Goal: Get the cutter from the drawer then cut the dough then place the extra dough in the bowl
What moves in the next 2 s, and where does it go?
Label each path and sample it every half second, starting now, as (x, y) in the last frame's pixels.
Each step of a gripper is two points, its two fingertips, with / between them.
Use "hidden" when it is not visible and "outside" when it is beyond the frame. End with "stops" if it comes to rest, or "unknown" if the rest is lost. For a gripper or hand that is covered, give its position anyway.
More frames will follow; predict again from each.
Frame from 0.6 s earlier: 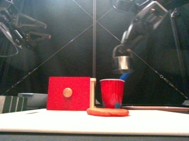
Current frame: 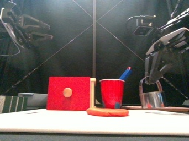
metal cutter with handle: (152, 95) (150, 97) (149, 99) stops
left gripper: (50, 27)/(53, 37) (59, 41)/(59, 48) (67, 54)/(66, 58) (75, 67)/(72, 69) (81, 79)/(77, 80)
right gripper: (147, 82)/(151, 83) (122, 75)/(126, 76) (98, 68)/(100, 69) (77, 75)/(80, 77) (60, 93)/(62, 95)

